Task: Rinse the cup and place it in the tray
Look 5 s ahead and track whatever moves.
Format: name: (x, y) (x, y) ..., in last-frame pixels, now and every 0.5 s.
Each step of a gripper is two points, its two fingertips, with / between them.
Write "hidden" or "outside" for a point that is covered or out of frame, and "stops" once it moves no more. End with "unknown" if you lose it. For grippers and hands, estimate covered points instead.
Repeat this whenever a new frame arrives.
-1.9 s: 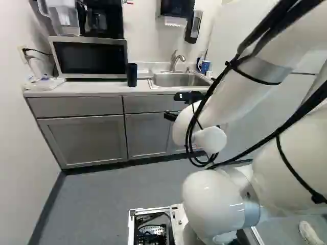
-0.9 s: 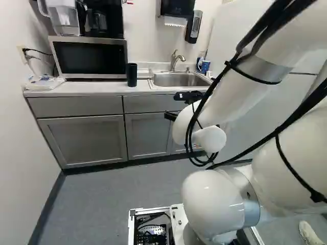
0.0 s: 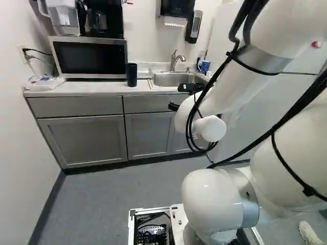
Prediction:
black robot gripper: (170, 106)/(195, 109) (171, 99)/(196, 102) (170, 91)/(195, 94) (170, 84)/(195, 87) (170, 78)/(195, 81) (170, 74)/(195, 77) (169, 69)/(194, 72) (169, 65)/(194, 68) (168, 62)/(193, 65) (168, 59)/(193, 62) (168, 57)/(193, 60)

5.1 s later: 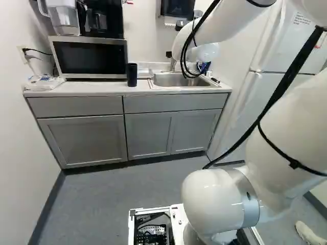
dark cup: (132, 75) (132, 75) (132, 75) (129, 75) (126, 75) (124, 76) (123, 76) (126, 77) (128, 78) (131, 79) (127, 80)

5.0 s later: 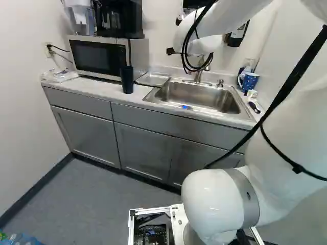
black robot gripper: (168, 53)/(193, 56) (168, 53)/(193, 56) (168, 53)/(193, 56) (168, 53)/(193, 56) (170, 50)/(194, 54) (173, 50)/(196, 53) (176, 54)/(198, 57) (180, 55)/(201, 58) (180, 55)/(201, 58) (180, 53)/(200, 57) (180, 51)/(200, 55)

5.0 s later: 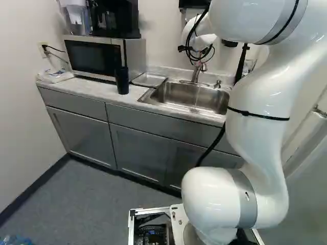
black robot gripper: (180, 51)/(200, 55) (179, 51)/(199, 55) (180, 50)/(200, 56) (183, 47)/(202, 58) (188, 50)/(208, 62) (192, 61)/(215, 68) (194, 66)/(219, 72) (194, 70)/(221, 75) (188, 71)/(215, 75) (181, 72)/(208, 74) (173, 72)/(199, 73)

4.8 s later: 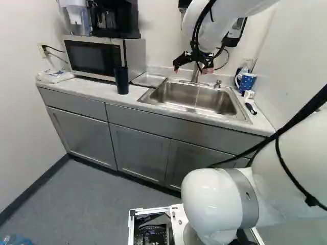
black robot gripper: (176, 72)/(202, 73) (167, 72)/(193, 73) (158, 72)/(183, 72) (149, 71)/(174, 70) (139, 74)/(164, 73) (129, 76)/(154, 75) (121, 78)/(145, 78) (115, 79)/(141, 81) (112, 79)/(139, 85) (110, 79)/(138, 89) (108, 78)/(137, 91)

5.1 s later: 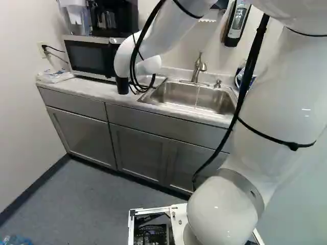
dark cup: (122, 80) (122, 80) (122, 80) (122, 80) (122, 80) (122, 80) (122, 79) (126, 75) (133, 70) (142, 67) (150, 66)
black robot gripper: (108, 78)/(137, 91) (107, 78)/(136, 90) (107, 79)/(136, 88) (108, 80)/(136, 87) (109, 80)/(135, 86) (112, 80)/(132, 85) (115, 79)/(129, 82) (119, 75)/(132, 78) (127, 70)/(140, 73) (135, 67)/(148, 70) (143, 66)/(157, 69)

